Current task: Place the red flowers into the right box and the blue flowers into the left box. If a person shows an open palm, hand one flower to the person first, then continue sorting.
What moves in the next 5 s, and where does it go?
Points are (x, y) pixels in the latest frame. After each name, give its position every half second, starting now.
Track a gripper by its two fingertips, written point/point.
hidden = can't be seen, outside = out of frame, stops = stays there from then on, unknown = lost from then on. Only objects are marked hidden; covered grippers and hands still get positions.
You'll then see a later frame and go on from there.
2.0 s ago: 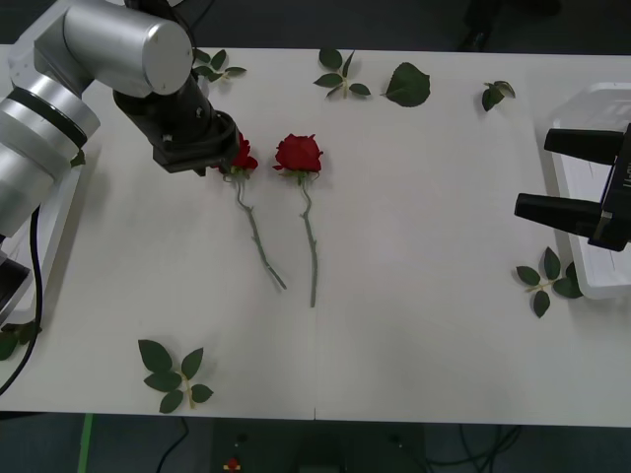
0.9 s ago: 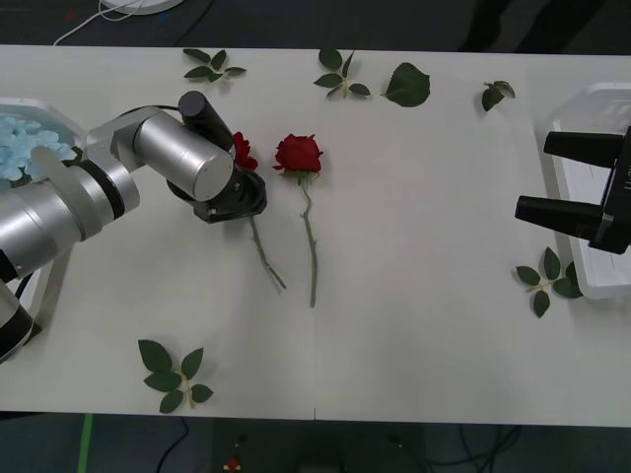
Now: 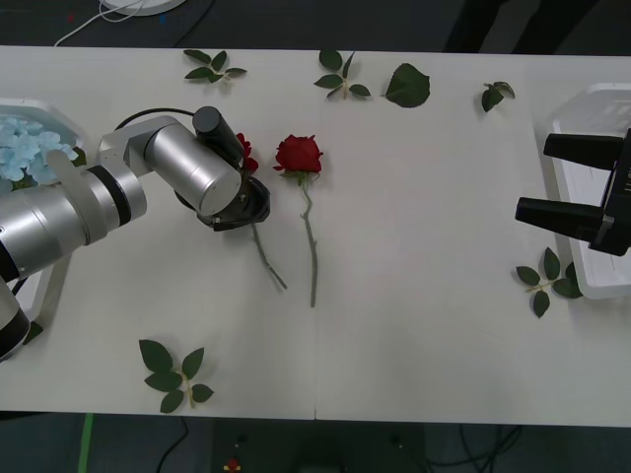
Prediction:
red rose: (246, 199) (243, 200) (230, 149) (212, 103) (198, 53) (208, 20) (246, 15) (336, 61) (453, 54) (464, 57) (475, 60)
robot's left gripper: (255, 214)/(243, 216) (247, 214)/(246, 214) (242, 171)/(242, 171) (213, 116)/(213, 116) (180, 77)/(180, 77) (214, 24)/(213, 25) (237, 30)/(237, 30) (330, 88)/(330, 88) (454, 96)/(454, 96) (472, 84)/(472, 84) (486, 84)/(486, 84)
robot's right gripper: (520, 200)/(545, 144) (520, 198)/(546, 142) (521, 197)/(546, 141) (521, 197)/(546, 142) (521, 198)/(546, 142) (521, 198)/(546, 142) (522, 196)/(545, 141) (523, 194)/(544, 141) (527, 188)/(533, 152) (493, 184)/(497, 156) (459, 180)/(464, 152)

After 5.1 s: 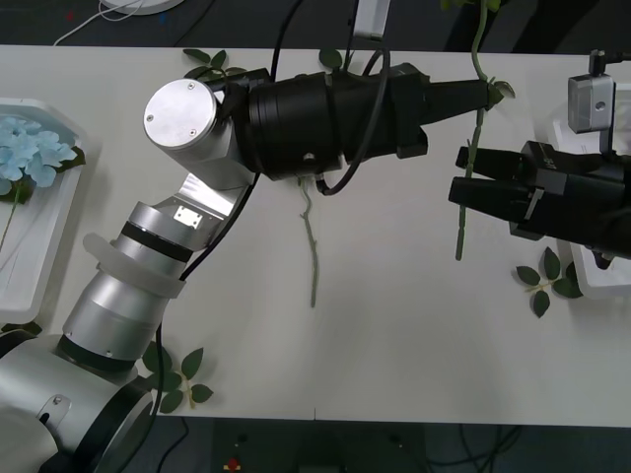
robot's left gripper: (488, 86)/(488, 86) (494, 89)/(494, 89) (493, 89)/(493, 88) (493, 88)/(493, 88) (505, 93)/(483, 84) (511, 95)/(479, 82) (511, 95)/(479, 83) (442, 86)/(416, 80) (422, 55)/(375, 85) (348, 114)/(290, 141) (313, 121)/(267, 162)
robot's right gripper: (451, 182)/(457, 155) (448, 169)/(448, 165) (448, 167)/(448, 167) (448, 167)/(448, 167) (448, 167)/(448, 167) (451, 164)/(451, 164) (553, 120)/(553, 120) outside outside outside outside

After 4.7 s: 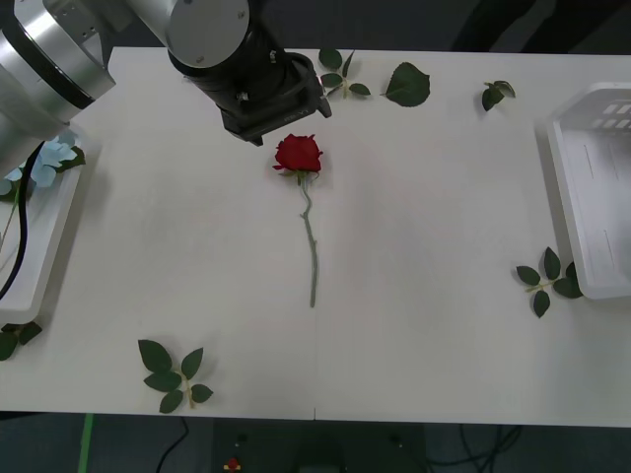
red rose: (304, 207) (304, 207) (304, 207) (304, 207) (304, 207) (304, 207) (299, 206) (292, 204) (265, 217) stops
robot's left gripper: (324, 111)/(265, 137) (306, 156)/(253, 178) (302, 211)/(250, 225) (318, 239)/(268, 249) (339, 254)/(288, 262) (331, 263)/(294, 267) (313, 265)/(313, 265) (294, 264)/(294, 264) (254, 296)/(254, 296) (276, 261)/(276, 261) (296, 198)/(266, 204)
robot's right gripper: outside outside outside outside (568, 156)/(609, 152) (529, 205)/(547, 168) (524, 228)/(541, 183) stops

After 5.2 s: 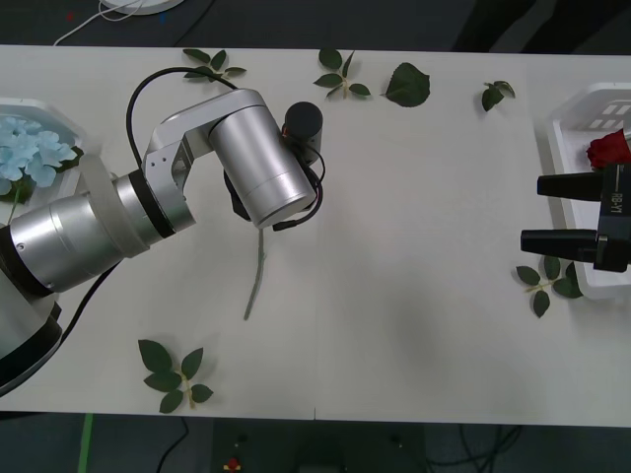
red rose: (261, 218) (261, 218) (261, 218) (261, 218) (261, 218) (261, 218) (264, 217) (265, 208) (257, 213) (252, 235) (250, 235)
robot's left gripper: (306, 196)/(256, 205) (272, 179)/(218, 189) (258, 216)/(208, 214) (286, 224)/(237, 222) (287, 229)/(239, 227) (279, 231)/(250, 229) (266, 231)/(265, 231) (262, 225)/(262, 225) (255, 160)/(255, 160) (253, 151)/(253, 151) (246, 166)/(231, 168)

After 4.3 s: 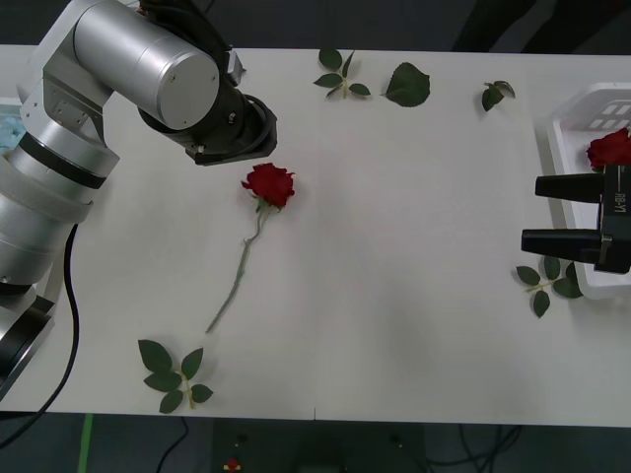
red rose: (252, 235) (251, 235) (250, 235) (248, 236) (248, 236) (248, 236) (248, 236) (249, 236) (250, 236) (253, 223) (264, 164)
robot's left gripper: (253, 151)/(253, 151) (244, 161)/(244, 161) (257, 169)/(210, 173) (256, 187)/(196, 187) (245, 232)/(191, 231) (278, 231)/(229, 231) (284, 239)/(236, 235) (274, 232)/(242, 228) (259, 229)/(259, 229) (266, 226)/(266, 226) (263, 158)/(262, 158)

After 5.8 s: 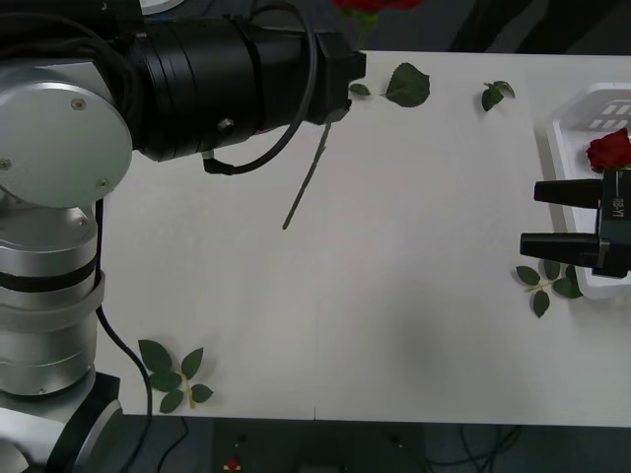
red rose: (353, 64) (414, 25) (456, 12) (463, 14) (471, 16) (468, 20) (467, 22) (467, 22) (546, 53) (625, 84) hidden
robot's left gripper: (359, 59)/(358, 59) outside outside outside outside outside outside outside outside stops
robot's right gripper: (522, 237)/(534, 191) (536, 199)/(534, 162) (524, 175)/(523, 144) (437, 173)/(439, 142) (388, 174)/(394, 144) (389, 158)/(389, 156) (389, 156)/(389, 156) (389, 156)/(389, 155) (402, 132)/(402, 132) (587, 114)/(587, 113) outside

